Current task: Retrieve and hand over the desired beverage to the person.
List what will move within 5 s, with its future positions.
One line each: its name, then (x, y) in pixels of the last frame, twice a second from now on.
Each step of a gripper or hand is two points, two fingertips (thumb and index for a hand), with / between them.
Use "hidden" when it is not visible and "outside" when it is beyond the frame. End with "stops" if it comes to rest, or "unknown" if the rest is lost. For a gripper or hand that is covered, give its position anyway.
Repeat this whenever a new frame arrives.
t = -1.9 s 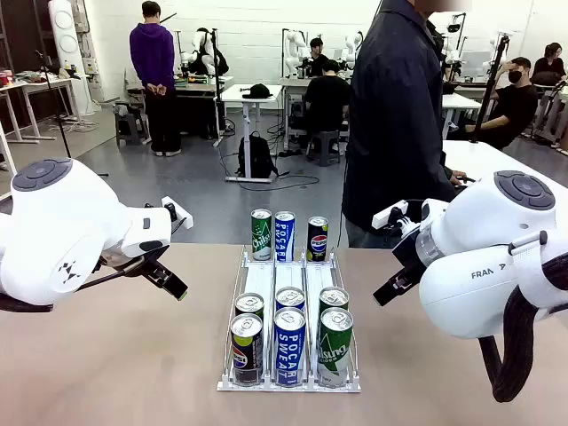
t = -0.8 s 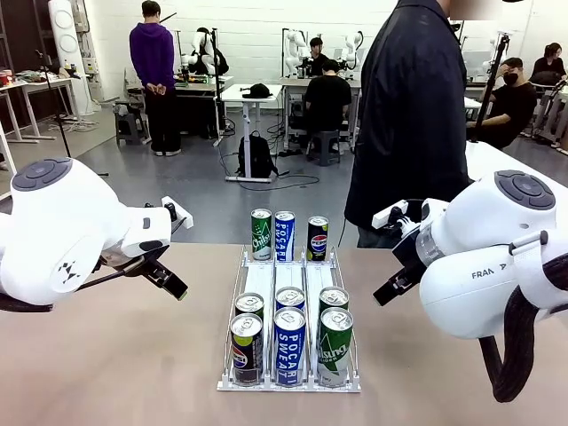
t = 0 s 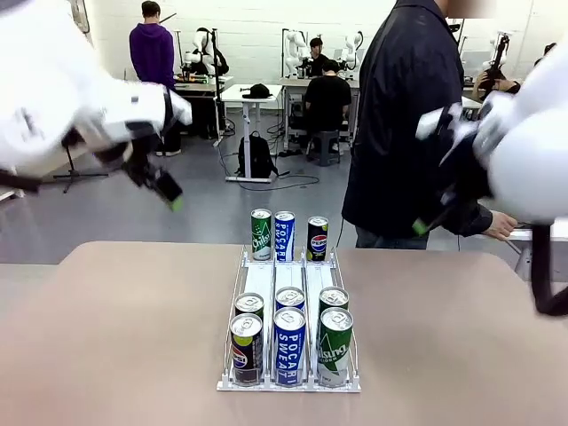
black serving tray: (499, 204) (499, 204) (470, 185) (408, 166) (328, 159) (312, 170) (320, 185) (278, 181) (235, 176) (201, 170) (197, 170)
black Pepsi can: (317, 240) (317, 240) (317, 240) (317, 240) (317, 240) (317, 240) (317, 240) (317, 240) (317, 240) (317, 240) (317, 215)
hand on the left: (517, 223)/(513, 231) (512, 223)/(508, 230) (459, 197)/(453, 205) (356, 165)/(354, 174) (256, 149)/(260, 157) (240, 156)/(249, 162) (241, 167)/(251, 173) (202, 164)/(213, 171) (164, 162)/(175, 168) (134, 155)/(147, 161) (134, 156)/(147, 162)
hand on the right: outside outside (474, 163)/(467, 168) (445, 150)/(435, 156) (394, 145)/(385, 152) (383, 156)/(385, 165) (393, 174)/(393, 184) (362, 176)/(364, 186) (330, 179)/(334, 188) (311, 205)/(333, 202) (316, 192)/(326, 201)
robot's left gripper: (178, 215)/(148, 194) (174, 177)/(142, 155) (153, 170)/(135, 161) (52, 141)/(45, 146) (48, 140)/(39, 145) stops
robot's right gripper: (451, 220)/(415, 238) (479, 167)/(438, 184) (518, 175)/(488, 183) outside outside stops

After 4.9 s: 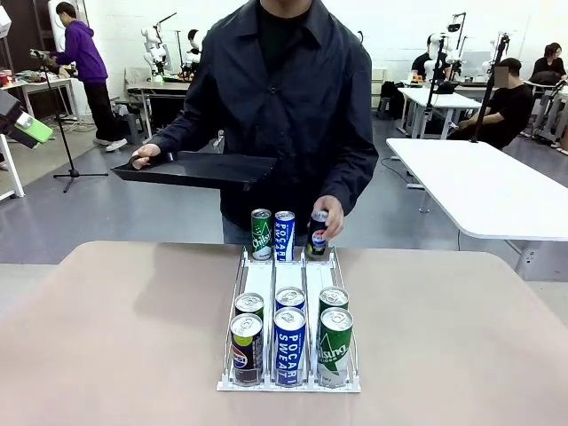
black serving tray: (196, 170) (200, 173) (203, 177) (205, 178) (207, 178) (226, 178) (272, 178) (307, 178) (297, 178) (288, 178) (282, 178)
black Pepsi can: (318, 234) (316, 138) (314, 43) (317, 161) (316, 225) (314, 240) stops
hand on the left: (133, 155)/(146, 162) (136, 160)/(149, 166) (138, 165)/(152, 170) (140, 166)/(154, 171) (142, 166)/(156, 172) (159, 166)/(171, 172) (201, 166)/(209, 173) (235, 166)/(239, 173) outside outside outside
hand on the right: (315, 211)/(327, 223) (318, 114)/(326, 116) (321, 18)/(325, 10) (319, 134)/(323, 138) (313, 201)/(323, 212) (324, 206)/(332, 218) (355, 181)/(359, 193) (378, 161)/(379, 173) (367, 160)/(370, 173) (356, 160)/(360, 172) (351, 159)/(352, 171)
robot's left gripper: (49, 140)/(41, 146) (49, 140)/(41, 146) (49, 140)/(41, 146) (49, 140)/(41, 146) (49, 140)/(41, 146) (49, 140)/(41, 146) (49, 140)/(41, 146) (107, 168)/(87, 159) (210, 232)/(162, 222) (241, 247)/(189, 243) (240, 252)/(188, 249)

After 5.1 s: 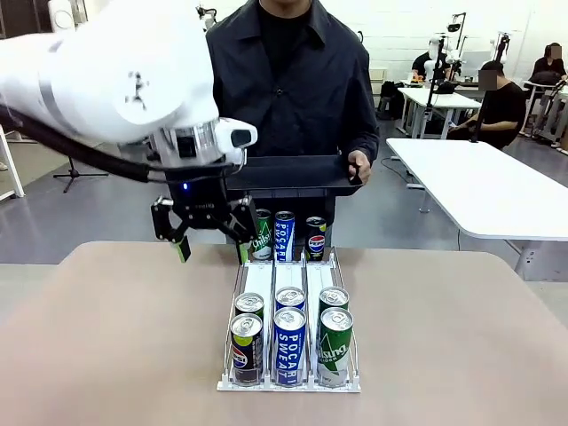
black Pepsi can: (247, 350) (247, 350) (247, 350) (247, 350) (247, 350) (247, 350) (246, 349) (245, 349) (241, 319) (235, 268) (238, 215)
black Pepsi can: (250, 328) (250, 328) (250, 328) (250, 328) (250, 328) (250, 328) (250, 328) (250, 328) (250, 333) (248, 343) (248, 349)
robot's left gripper: (241, 259)/(189, 256) (251, 294)/(199, 295) (260, 313)/(208, 311) (266, 327)/(214, 324) (268, 330)/(216, 326) (269, 331)/(219, 327) (259, 332)/(228, 330) (256, 333)/(234, 331) (260, 333)/(230, 330) (253, 278)/(220, 276) (259, 192)/(222, 188)

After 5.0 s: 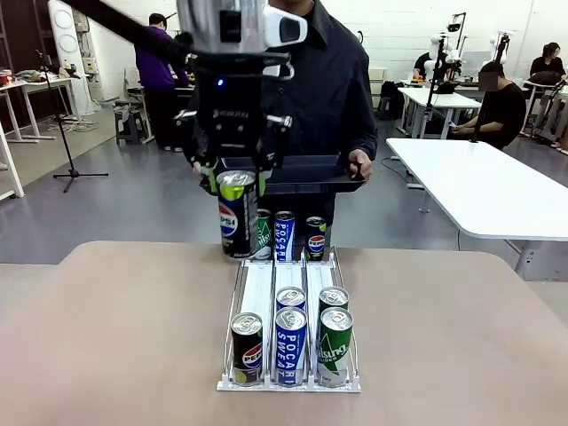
black serving tray: (283, 175) (282, 179) (288, 190) (285, 212) (283, 224) (284, 221) (285, 218) (286, 219) (289, 219) (296, 220) (311, 212)
black Pepsi can: (238, 215) (270, 196) (272, 198) (271, 198) (260, 184) (237, 166) (229, 182) (229, 196) (230, 198) (236, 199) (252, 189)
hand on the left: (206, 163)/(210, 172) (208, 163)/(213, 173) (190, 182)/(209, 184) (184, 198)/(200, 203) (180, 207)/(194, 214) (181, 204)/(195, 211) (182, 199)/(195, 206) (184, 201)/(196, 208) (187, 201)/(198, 209) (195, 201)/(205, 209) (211, 192)/(220, 200)
hand on the right: (351, 158)/(352, 168) (353, 161)/(353, 171) (366, 168)/(366, 180) (378, 189)/(370, 200) (385, 202)/(373, 211) (387, 200)/(374, 208) (388, 197)/(375, 205) (389, 197)/(376, 205) (392, 199)/(379, 207) (399, 201)/(386, 209) (412, 195)/(399, 203)
robot's left gripper: (259, 192)/(222, 188) (288, 175)/(253, 173) (290, 176)/(255, 174) (290, 176)/(254, 174) (282, 169)/(248, 167) (251, 145)/(222, 144) (243, 166)/(215, 165) (251, 175)/(208, 175) (252, 174)/(207, 173) (258, 157)/(212, 158) (188, 124)/(145, 121)

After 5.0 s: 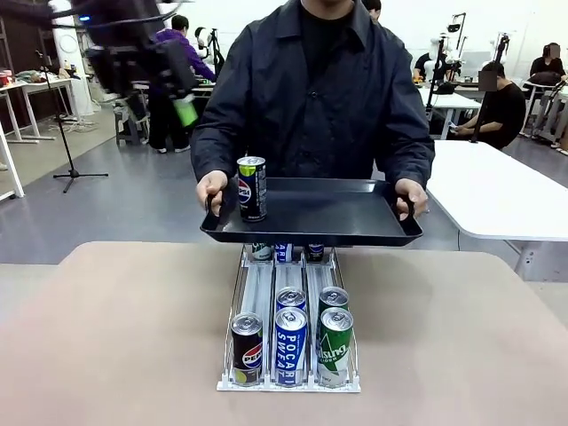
black serving tray: (311, 212) (308, 203) (280, 185) (274, 178) (267, 172) (296, 173) (324, 173) (320, 173) (316, 173) (313, 173) (318, 174)
black Pepsi can: (252, 189) (252, 178) (232, 162) (221, 156) (210, 150) (238, 153) (265, 155) (260, 154) (256, 154) (254, 154) (260, 156)
green Chilsung Cider can: (261, 234) (261, 234) (261, 234) (261, 234) (261, 234) (261, 234) (261, 234) (253, 130) (250, 44) (272, 28) (269, 39)
hand on the left: (211, 192)/(220, 200) (213, 182)/(222, 189) (192, 169)/(207, 173) (188, 165)/(203, 168) (184, 161)/(199, 162) (221, 196)/(228, 201) (258, 231)/(257, 239) (246, 116)/(248, 126) (241, 21)/(245, 31) (266, 6)/(271, 10) (262, 15)/(267, 20)
hand on the right: (412, 195)/(399, 203) (407, 189)/(395, 197) (375, 171)/(366, 180) (358, 166)/(351, 176) (340, 160)/(337, 171) (358, 156)/(360, 167) (376, 152)/(383, 163) (373, 154)/(379, 165) stops
robot's left gripper: (188, 124)/(145, 121) (148, 163)/(112, 157) (148, 156)/(112, 151) (119, 133)/(96, 136) (70, 123)/(63, 133) stops

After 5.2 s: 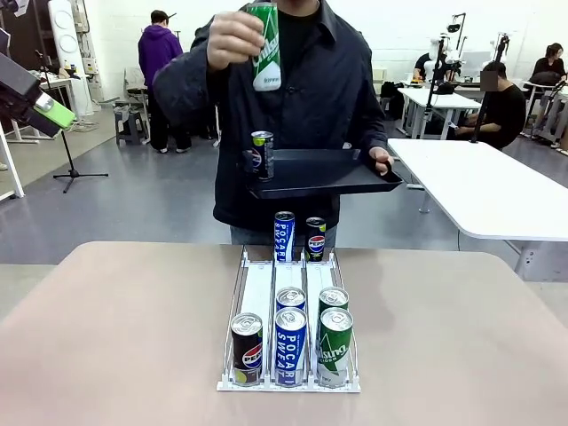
black serving tray: (321, 174) (335, 175) (349, 175) (355, 175) (340, 175) (319, 177) (312, 179) (305, 179) (297, 179) (289, 179) (282, 179)
black Pepsi can: (263, 156) (280, 159) (298, 162) (306, 163) (288, 159) (261, 157) (251, 159) (245, 160) (238, 160) (230, 161) (224, 162)
green Chilsung Cider can: (264, 46) (262, 119) (260, 192) (258, 235) stops
hand on the left: (257, 21)/(263, 27) (257, 94)/(260, 105) (257, 166)/(257, 184) (260, 192)/(262, 215) (259, 162)/(260, 185) (247, 158)/(238, 179) (236, 160)/(228, 180) (231, 161)/(230, 177) (224, 163)/(224, 177) (215, 164)/(217, 177) (209, 165)/(210, 178)
hand on the right: (373, 154)/(378, 165) (387, 153)/(388, 163) (402, 152)/(397, 160) (413, 152)/(404, 159) (407, 156)/(400, 164) (390, 162)/(388, 171) (385, 165)/(381, 173) (380, 164)/(376, 173) outside outside outside
robot's right gripper: outside outside outside outside outside outside (505, 196)/(446, 196) (427, 247)/(370, 241) (425, 245)/(368, 239) (400, 261)/(344, 254) (370, 300)/(318, 286)

